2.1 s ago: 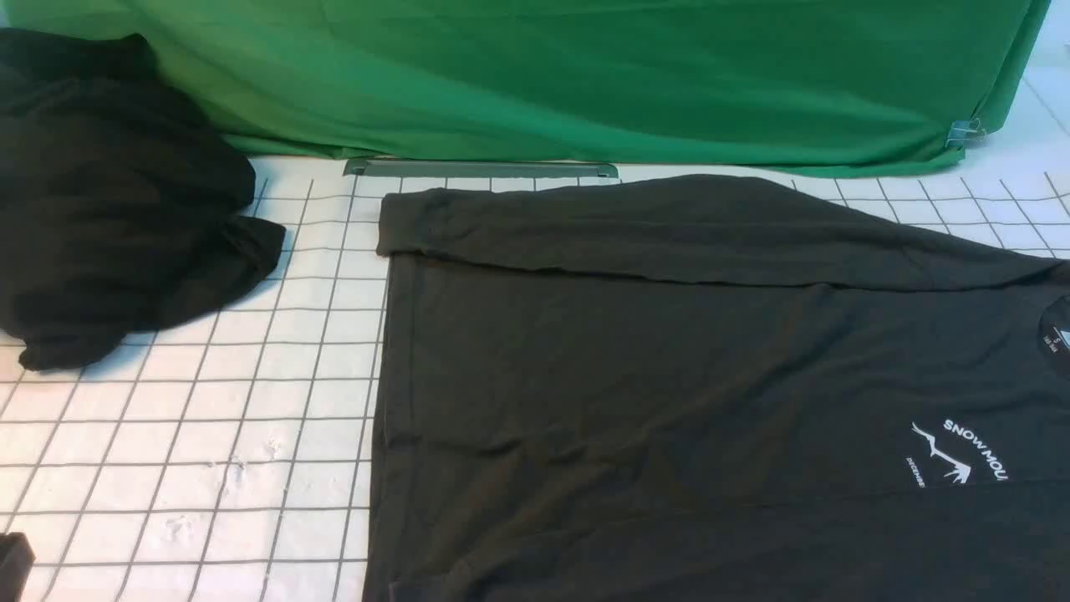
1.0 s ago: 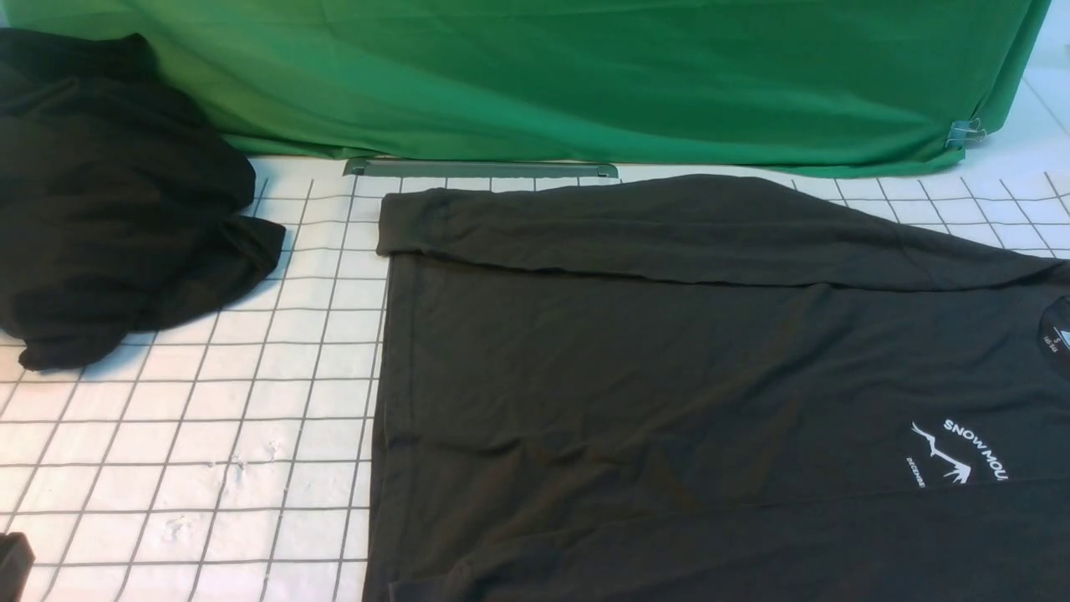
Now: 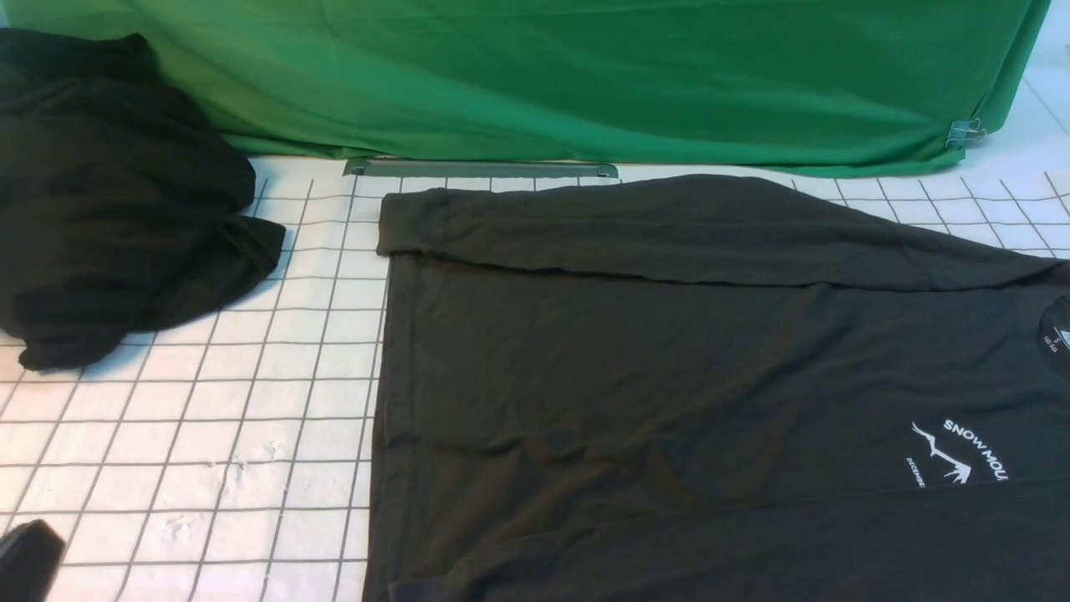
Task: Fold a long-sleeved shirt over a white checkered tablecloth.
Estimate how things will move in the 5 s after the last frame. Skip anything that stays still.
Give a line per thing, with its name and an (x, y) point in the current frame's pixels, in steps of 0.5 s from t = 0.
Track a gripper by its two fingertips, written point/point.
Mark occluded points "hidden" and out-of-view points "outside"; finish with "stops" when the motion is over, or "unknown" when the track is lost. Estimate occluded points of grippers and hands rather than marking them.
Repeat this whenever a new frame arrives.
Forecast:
robot's left gripper: (39, 538)/(40, 538) (49, 515)/(49, 514) outside (334, 570)/(335, 570) outside/(417, 598) (398, 587)/(442, 584) (366, 578)/(409, 582) (394, 600)/(436, 600) outside (430, 468)/(434, 468) (419, 276)/(422, 275)

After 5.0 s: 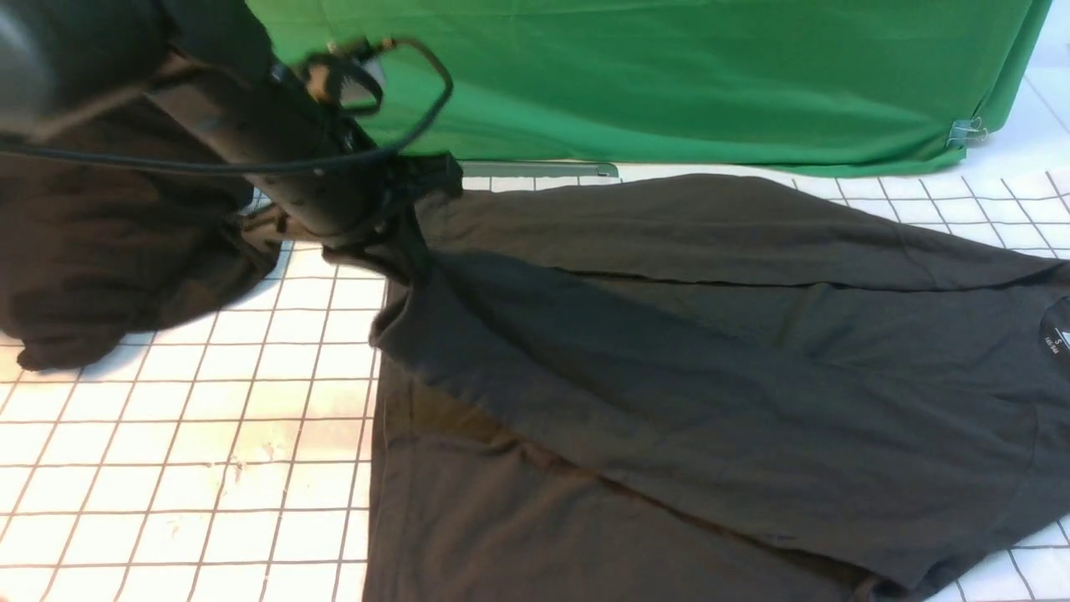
robot's left gripper: (419, 276)/(422, 275) (383, 250)/(412, 242) (358, 250)/(392, 232) (382, 241)/(404, 222) (397, 222)/(399, 220) (407, 153)/(409, 151) (428, 390)/(432, 389) (374, 531)/(411, 530) outside outside outside

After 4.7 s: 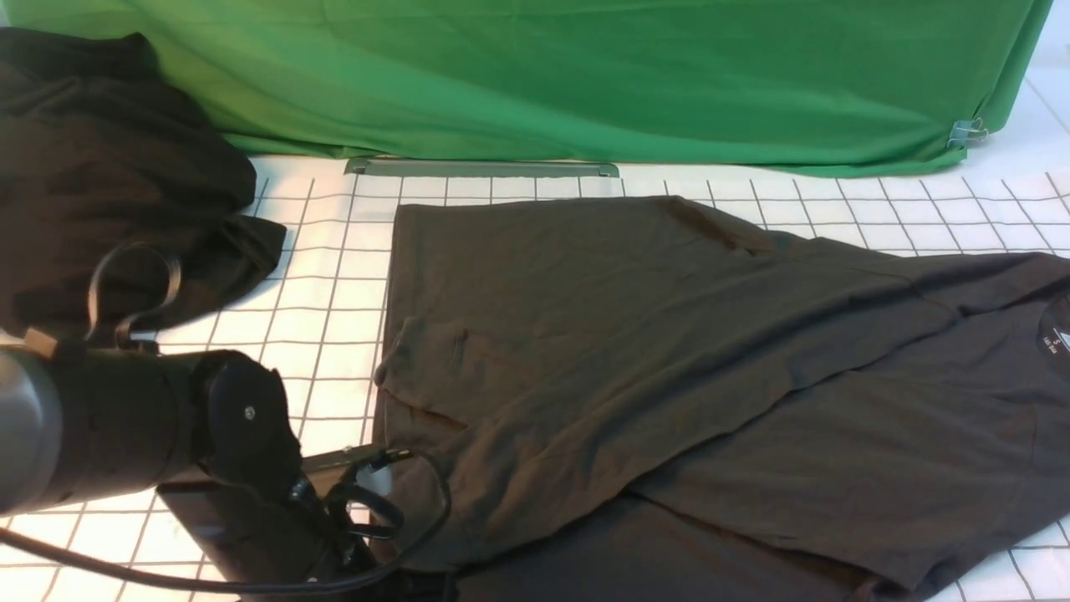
dark long-sleeved shirt: (709, 410) (704, 411) (701, 412) (701, 413) (698, 417) (685, 436) (671, 449) (667, 407) (660, 387) (657, 379) (655, 376)
robot's left gripper: outside outside outside outside (311, 578)/(313, 578) outside (347, 465)/(349, 464) (378, 259)/(379, 258) (377, 266)/(379, 265) (374, 243)/(378, 242) (350, 158)/(391, 141)
robot's right gripper: outside (1058, 572)/outside outside outside/(863, 577) (837, 589)/(839, 584) outside (885, 552)/(888, 548) (811, 323)/(814, 321) (741, 290)/(745, 288) (715, 270)/(731, 260) (807, 193)/(846, 167)

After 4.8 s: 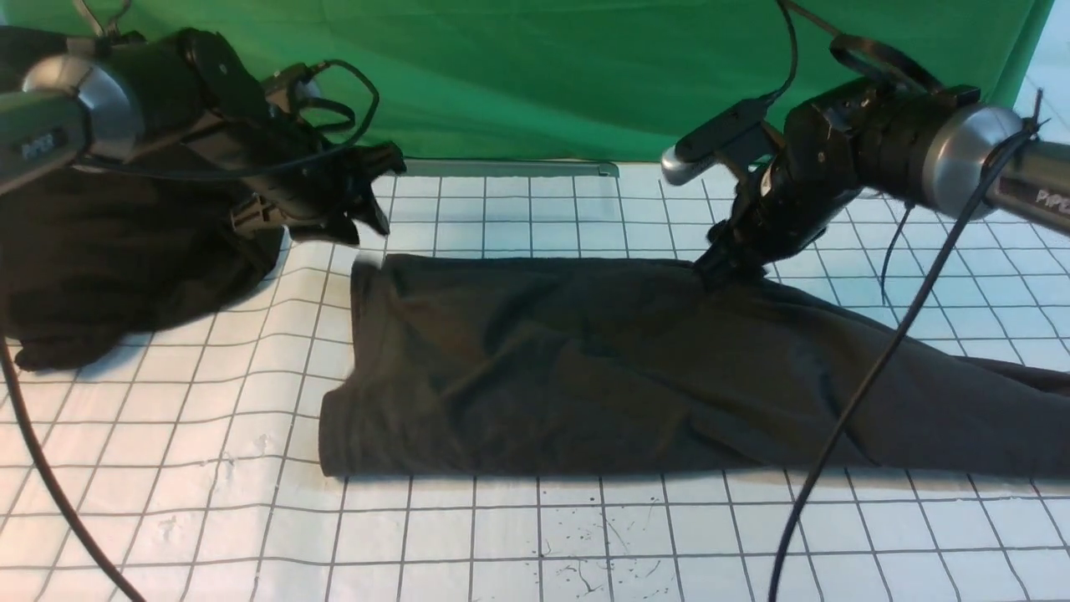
robot's left gripper: (361, 235)/(385, 225) (354, 139)/(388, 129) (339, 246)/(348, 245) (351, 288)/(392, 281) (383, 242)/(384, 241) (372, 236)/(393, 231) (359, 240)/(410, 227) stops
robot's right gripper: (726, 266)/(760, 246) (1028, 95)/(1033, 93) outside outside outside outside outside outside outside outside outside

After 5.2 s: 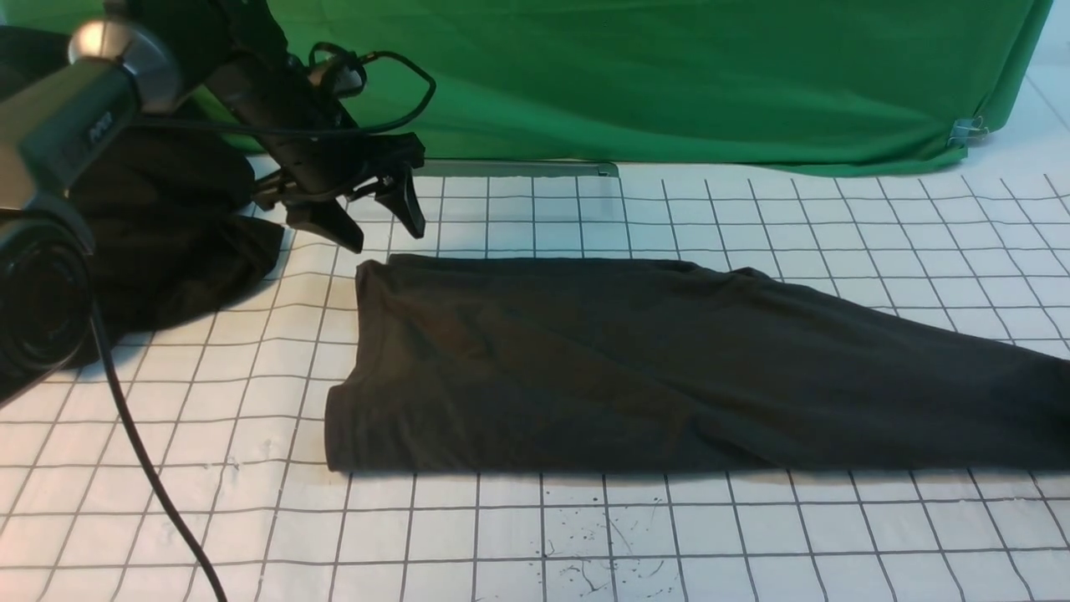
dark long-sleeved shirt: (659, 371) (660, 371) (662, 372) (679, 358) (635, 360) (582, 374) (582, 375) (582, 375) (582, 376) (622, 420) (639, 451)
robot's left gripper: (367, 242)/(418, 228) (426, 223)/(431, 221) (413, 424)/(414, 424) (328, 320)/(328, 320) (286, 255)/(287, 254) (289, 246)/(289, 246) (285, 306)/(296, 301) (340, 468)/(404, 457) (353, 468)/(403, 458) (412, 485)/(412, 485) (422, 570)/(423, 570)
robot's right gripper: outside outside outside outside (765, 158)/(770, 158) (407, 301)/(438, 298) (598, 232)/(670, 217) (744, 457)/(818, 435) (757, 464)/(805, 451) (806, 501)/(815, 499) (854, 584)/(864, 582)

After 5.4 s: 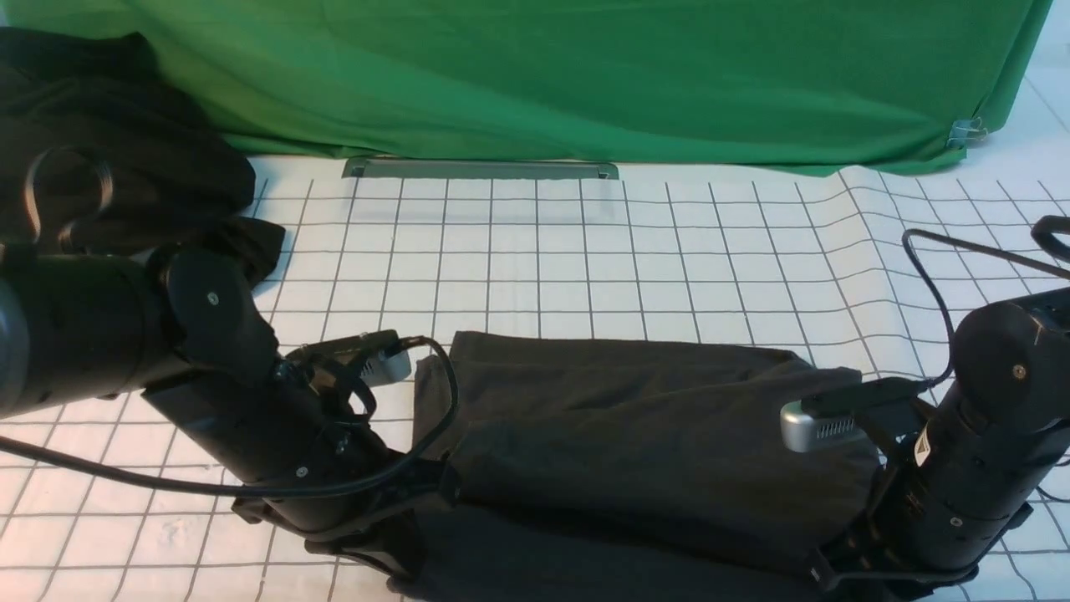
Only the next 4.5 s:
dark long-sleeved shirt: (645, 472) (628, 465) (603, 462) (589, 467) stops
robot's left gripper: (412, 561)/(412, 561) (399, 560)/(400, 560) (376, 554)/(377, 554) (359, 563)/(360, 563) (310, 493)/(367, 497) (333, 421)/(383, 422) (363, 403)/(369, 403) (363, 400)/(366, 401) (370, 393)/(373, 393) (378, 371)/(381, 371)
robot's right gripper: outside/(877, 600) (844, 551)/(860, 547) (811, 547)/(830, 541) (803, 547)/(833, 537) (850, 530)/(908, 505) outside outside outside outside outside

